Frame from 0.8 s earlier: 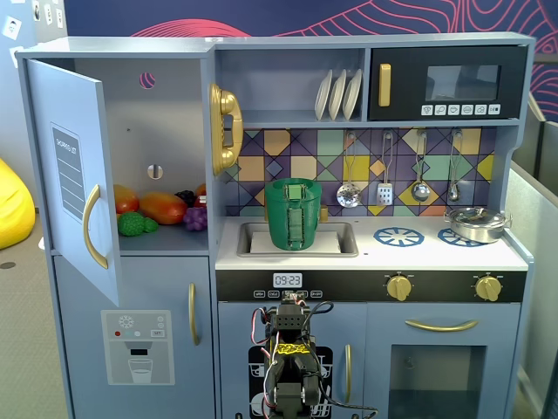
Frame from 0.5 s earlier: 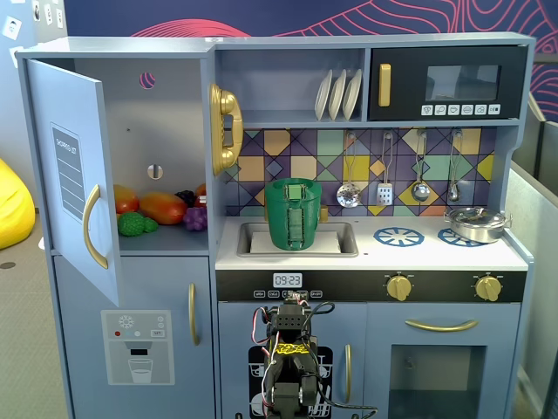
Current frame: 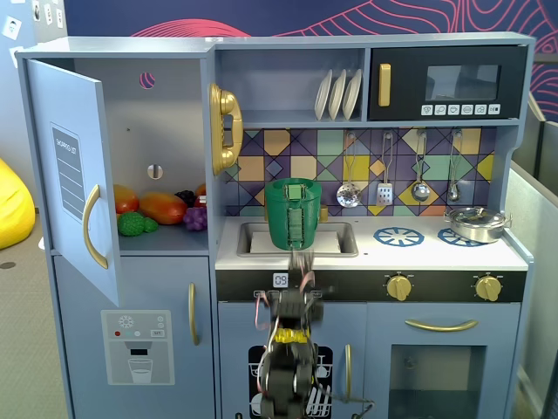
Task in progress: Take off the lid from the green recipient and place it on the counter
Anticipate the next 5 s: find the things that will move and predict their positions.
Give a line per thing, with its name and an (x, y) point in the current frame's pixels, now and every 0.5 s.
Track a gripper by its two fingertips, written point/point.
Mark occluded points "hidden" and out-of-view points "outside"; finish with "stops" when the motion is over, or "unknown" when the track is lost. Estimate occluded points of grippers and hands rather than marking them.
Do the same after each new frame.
green round lid: (293, 189) (293, 189) (293, 189) (293, 189) (293, 189) (293, 189) (324, 161) (379, 182) (393, 206) (395, 227) (397, 240)
black robot gripper: (305, 288)/(298, 288) (307, 255)/(294, 255) (308, 221)/(290, 222) (311, 192)/(288, 194) (307, 191)/(289, 192) (303, 189)/(289, 190) (327, 163)/(314, 164) (380, 184)/(369, 186) (394, 205)/(380, 210) (395, 223)/(380, 230) (382, 243)/(367, 250)

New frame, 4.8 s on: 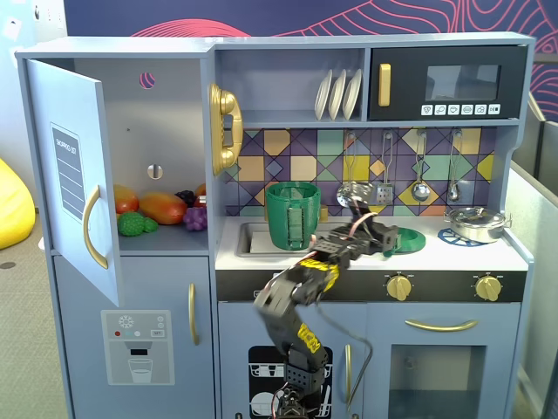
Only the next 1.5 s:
black robot gripper: (396, 233)/(379, 242) (362, 257)/(349, 263) (329, 281)/(319, 284) (296, 305)/(289, 305)

